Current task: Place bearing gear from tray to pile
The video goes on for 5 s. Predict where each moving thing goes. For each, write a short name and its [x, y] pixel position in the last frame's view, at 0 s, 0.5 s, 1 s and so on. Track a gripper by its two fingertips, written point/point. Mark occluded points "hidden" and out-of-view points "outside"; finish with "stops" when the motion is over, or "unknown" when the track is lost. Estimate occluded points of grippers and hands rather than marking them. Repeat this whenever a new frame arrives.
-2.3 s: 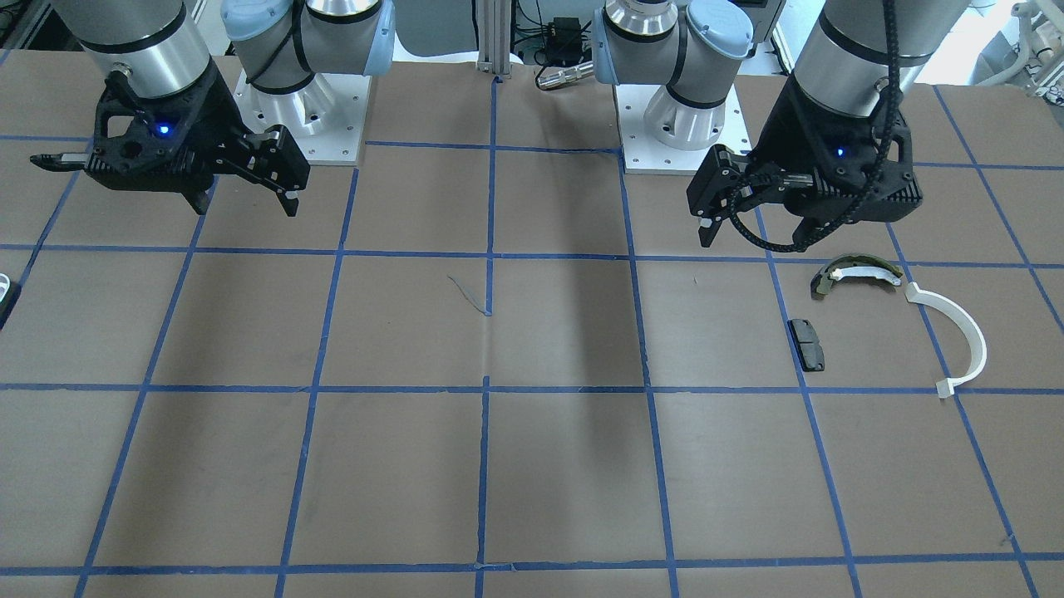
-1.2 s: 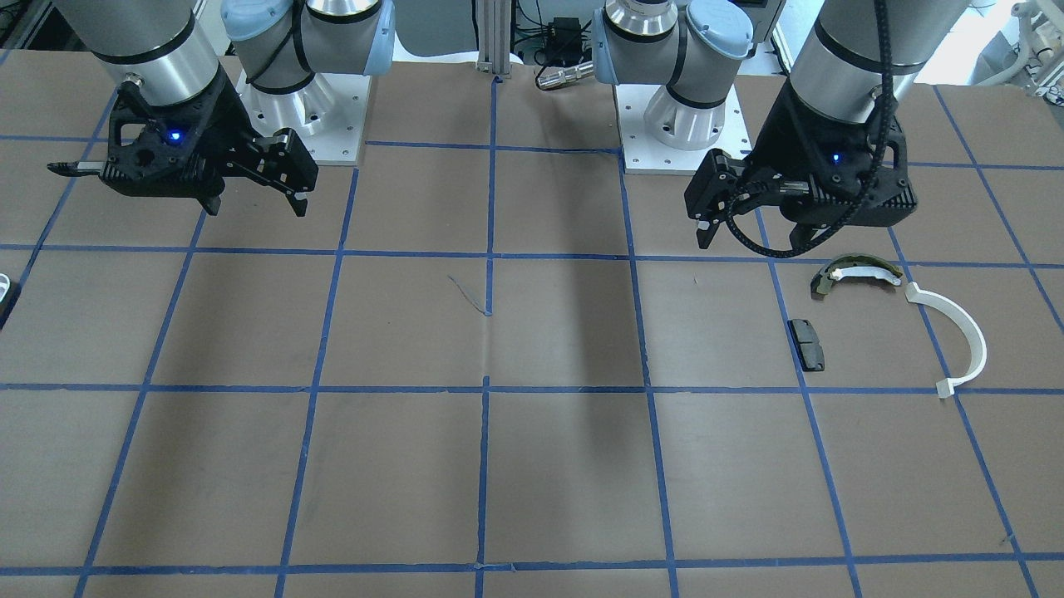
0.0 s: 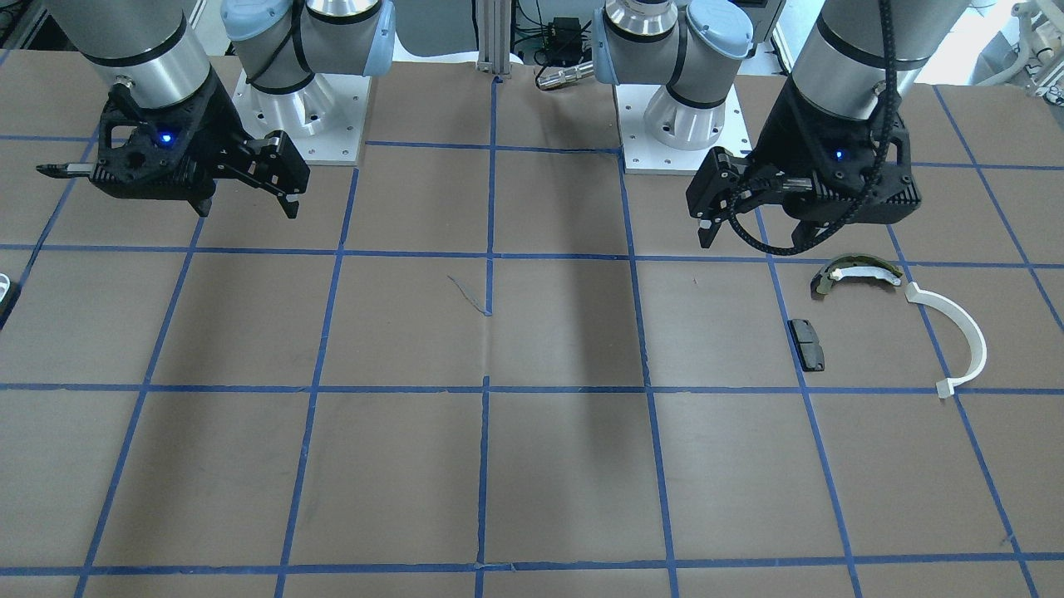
robot's right gripper: [287, 215]/[207, 213] [173, 244]/[92, 251] [42, 288]/outside outside outside outside outside outside outside outside outside

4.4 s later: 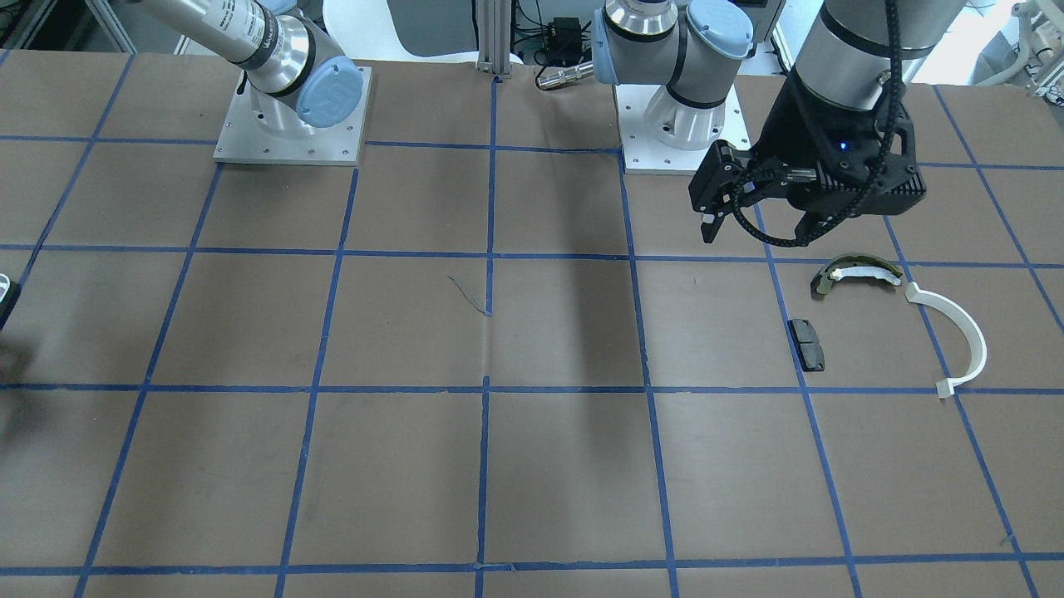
robot's left gripper: [794, 241]/[709, 237] [794, 241]/[709, 238] [794, 241]/[708, 238] [794, 241]/[708, 238] [793, 241]/[708, 237] [793, 240]/[708, 236] [793, 240]/[708, 236] [793, 240]/[708, 236] [793, 239]/[708, 236] [788, 244]/[703, 241] [683, 285]/[607, 289]
robot's right gripper: outside outside outside outside [91, 337]/[72, 343] [303, 345]/[286, 348] [466, 339]/[450, 340] [524, 335]/[509, 336] [530, 344]/[492, 346] [445, 363]/[380, 363] [294, 376]/[224, 375]

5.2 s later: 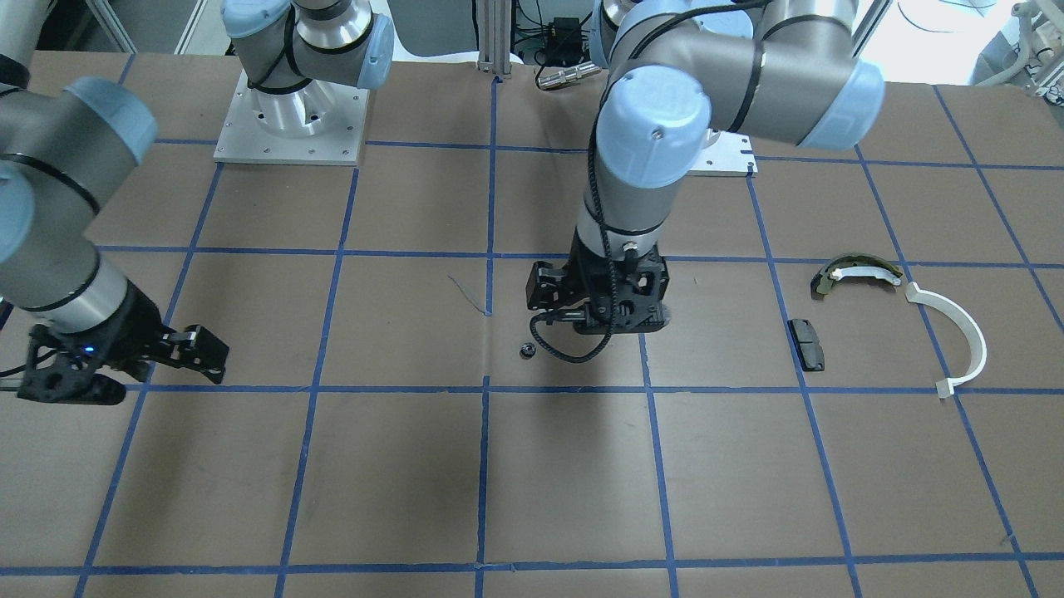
robot's left gripper: [627, 313]/[556, 316] [574, 346]/[514, 345] [569, 356]/[511, 357] [566, 357]/[510, 357] [556, 353]/[500, 354] [545, 351]/[502, 351] [532, 352]/[517, 352] [584, 364]/[568, 365] [707, 369]/[691, 370] [844, 361]/[829, 360] [885, 361]/[869, 359]
robot's right gripper: [225, 376]/[156, 374] [80, 350]/[6, 358] outside outside outside outside outside outside outside [3, 358]/outside [202, 369]/[186, 370]

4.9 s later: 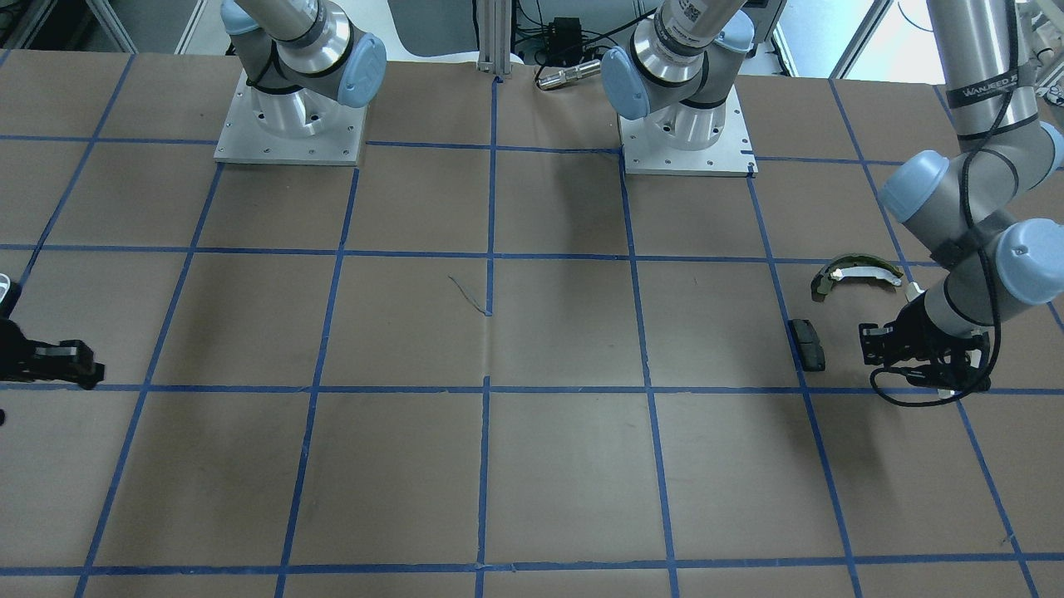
robot's left gripper: [885, 361]/[869, 359] [900, 361]/[842, 352] [849, 359]/[788, 358] [766, 355]/[704, 360] [688, 351]/[625, 353] [574, 336]/[514, 335] [543, 337]/[487, 335] [542, 344]/[487, 342] [536, 343]/[504, 342] [560, 349]/[541, 350] [704, 345]/[685, 346]
robot's right gripper: [181, 370]/[165, 371] [367, 359]/[352, 358] [502, 338]/[488, 336] [529, 334]/[507, 331] [468, 363]/[411, 354] [364, 353]/[304, 345] [298, 353]/[234, 340] [248, 359]/[184, 344] [225, 337]/[157, 323] [224, 291]/[155, 277] [229, 256]/[159, 241]

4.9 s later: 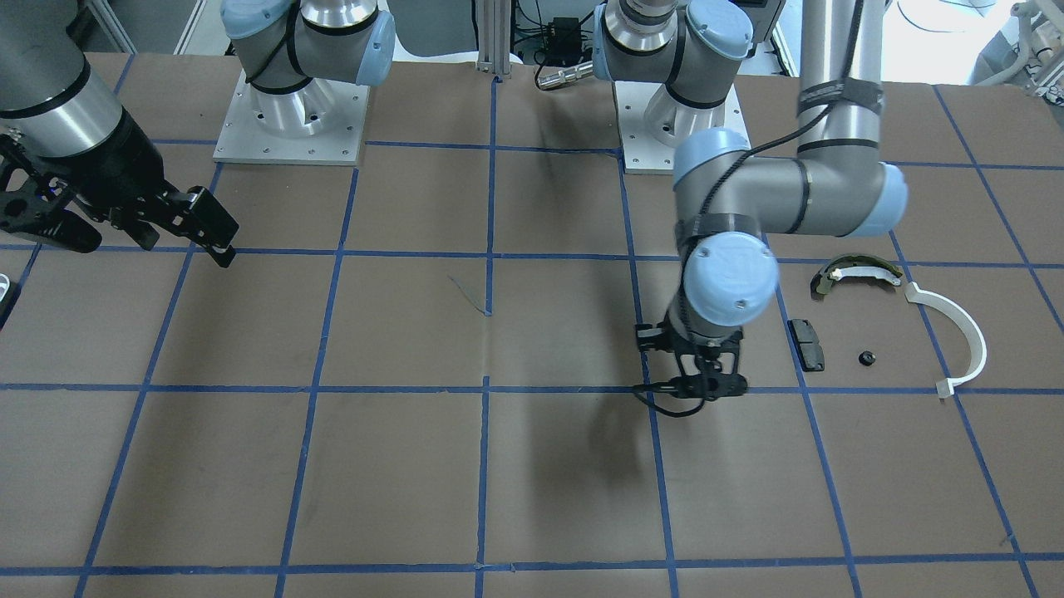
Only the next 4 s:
robot's left gripper: [687, 347]/[667, 348] [852, 341]/[832, 340] [900, 354]/[880, 351] [918, 359]/[887, 355] [921, 353]/[856, 346] [834, 331]/[759, 331] [733, 276]/[652, 276] [712, 245]/[632, 244] [731, 242]/[650, 242]
robot's right gripper: [228, 260]/[158, 243] [256, 242]/[180, 231] [280, 247]/[199, 238] [287, 263]/[205, 257] [297, 264]/[216, 260] [304, 262]/[227, 257] [290, 263]/[213, 256] [286, 281]/[209, 273] [279, 282]/[199, 273]

